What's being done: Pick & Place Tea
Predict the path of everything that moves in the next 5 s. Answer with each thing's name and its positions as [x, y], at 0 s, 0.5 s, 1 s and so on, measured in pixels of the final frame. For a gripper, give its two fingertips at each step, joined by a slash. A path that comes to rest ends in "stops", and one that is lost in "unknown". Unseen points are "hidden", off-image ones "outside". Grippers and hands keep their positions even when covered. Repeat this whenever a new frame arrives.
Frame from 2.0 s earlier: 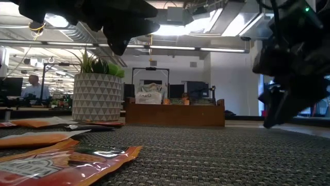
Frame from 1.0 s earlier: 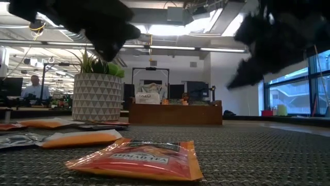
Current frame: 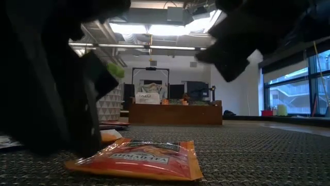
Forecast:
red and orange Ahmad tea packet: [143, 158] [144, 155] [150, 151] [152, 150] [163, 121] [176, 85] [181, 69] [176, 76] [175, 80] [176, 90] [176, 93]
robot's left gripper: [95, 152]/[63, 149] [94, 166]/[63, 168] [108, 160]/[86, 163] [109, 160]/[88, 163] [112, 159]/[93, 162] [105, 97]/[78, 81] outside [146, 8]/outside stops
robot's right gripper: [210, 38]/[198, 60] [186, 111]/[187, 127] [188, 116]/[193, 134] [188, 130]/[195, 146] [191, 136]/[193, 141] [189, 98]/[189, 99] [196, 50]/[196, 50] [186, 69]/[186, 69] [185, 69]/[185, 69] [185, 88]/[186, 88] [185, 84]/[185, 84]

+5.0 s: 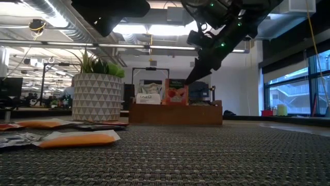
red and orange Ahmad tea packet: [176, 93] [176, 99] [176, 104] [175, 109] stops
white and orange Tazo tea packet: [77, 138] [77, 138] [77, 138] [77, 138] [78, 138] [79, 136] [79, 135] [79, 135] [86, 131] [95, 126] [129, 77]
black foil tea packet: [9, 141] [9, 141] [9, 141] [9, 141] [9, 141] [8, 143] [6, 144] [6, 144] [5, 144] [3, 144] [1, 143]
robot's left gripper: [145, 9]/outside [145, 10]/outside [144, 11]/outside [104, 60]/[90, 44] [55, 142]/[40, 143] [52, 153]/[34, 159] [52, 152]/[32, 160] [53, 152]/[33, 159] [53, 151]/[34, 159] [42, 150]/[18, 158] [63, 40]/[38, 19]
robot's right gripper: [185, 84]/[185, 84] [185, 94]/[185, 94] [184, 102]/[185, 101] [179, 83]/[182, 83] [154, 60]/[155, 71] [129, 89]/[135, 106] [103, 111]/[114, 128] [100, 112]/[113, 128] [98, 119]/[105, 128] [99, 119]/[99, 120] [145, 36]/[145, 36]

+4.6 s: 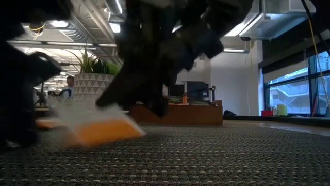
white and orange Tazo tea packet: [97, 125] [137, 66] [155, 52] [150, 83] [150, 93] [149, 102] [148, 107] stops
robot's left gripper: [30, 144]/outside [57, 33]/[29, 11] [49, 10]/outside [90, 34]/[79, 17] [90, 35]/[80, 19] [89, 36]/[78, 19] [63, 53]/[47, 36] outside outside outside outside
robot's right gripper: [99, 107]/[100, 107] [156, 25]/[156, 26] [163, 53]/[163, 53] [154, 73]/[154, 73] [151, 86]/[151, 86] [151, 88]/[152, 88] [146, 72]/[149, 74] [141, 46]/[139, 53] [124, 7]/[122, 23] [71, 52]/[80, 67] outside/[7, 110]

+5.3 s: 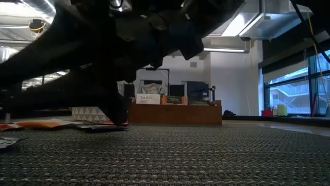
black foil tea packet: [1, 143] [1, 143] [2, 143] [1, 143] [1, 143] [1, 143] [1, 145] [3, 144] [31, 130] [144, 64] [197, 54]
red and orange Ahmad tea packet: [107, 123] [107, 123] [107, 123] [107, 123] [107, 123] [107, 123] [121, 125] [127, 126] stops
white and orange Tazo tea packet: [47, 123] [47, 123] [47, 123] [47, 123] [47, 123] [47, 123] [59, 125] [66, 125] stops
black foil tea packet: [102, 128] [102, 128] [102, 128] [102, 128] [102, 128] [102, 128] [111, 130] [115, 131] stops
red and orange Ahmad tea packet: [3, 127] [3, 127] [3, 127] [3, 127] [3, 127] [3, 127] [8, 127] [12, 127] stops
grey woven placemat: [165, 151] [165, 151] [165, 151] [165, 151] [165, 151] [165, 151] [170, 154] stops
robot's left gripper: outside outside outside outside outside outside outside outside outside outside [10, 55]/outside
robot's right gripper: outside/[4, 107] outside/[6, 96] [15, 87]/[54, 108] [9, 83]/[51, 109] [7, 88]/[57, 120] outside/[46, 143] outside/[22, 154] [7, 141]/[30, 152] [32, 125]/[33, 125] [181, 48]/[181, 48] [205, 43]/[205, 43]

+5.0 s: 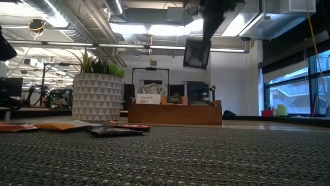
black foil tea packet: [197, 54] [199, 91] [203, 101] [203, 108] [203, 111] stops
red and orange Ahmad tea packet: [127, 126] [127, 126] [127, 126] [127, 126] [127, 126] [128, 126] [123, 124] [121, 124] stops
robot's left gripper: [10, 55]/outside [17, 57]/[1, 40] [32, 61]/[21, 46] [38, 63]/[30, 50] [33, 67]/[23, 53] [26, 138]/[16, 139] [43, 141]/[39, 141] [49, 141]/[48, 143] [48, 112]/[44, 109] [94, 101]/[97, 102] [79, 109]/[87, 110]
robot's right gripper: [205, 43]/[205, 43] [204, 80]/[204, 80] [212, 93]/[212, 93] [208, 92]/[208, 92] [208, 78]/[207, 80] [314, 124]/[297, 124] [280, 137]/[274, 133] [264, 134]/[259, 130] [251, 112]/[247, 109] [174, 53]/[173, 59] [149, 91]/[149, 92]

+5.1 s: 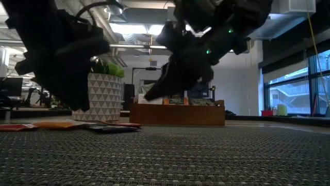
red and orange Ahmad tea packet: [120, 123] [120, 123] [120, 123] [120, 121] [121, 119] [122, 119] [126, 112] [132, 100] [137, 87] [136, 78] [132, 73]
robot's left gripper: [79, 109]/[87, 110] [104, 90]/[114, 84] [94, 104]/[104, 97] [96, 115]/[105, 107] [96, 116]/[106, 108] [110, 111]/[119, 103] [110, 115]/[118, 108] [114, 112]/[114, 111] [121, 95]/[121, 95] [123, 72]/[123, 72] [127, 58]/[127, 58]
robot's right gripper: [146, 99]/[145, 98] [138, 106]/[137, 104] [135, 118]/[135, 115] [137, 125]/[137, 122] [140, 131]/[140, 129] [141, 132]/[141, 130] [140, 132]/[141, 130] [139, 129]/[140, 127] [162, 89]/[160, 89] [171, 52]/[164, 61] [142, 29]/[140, 40]

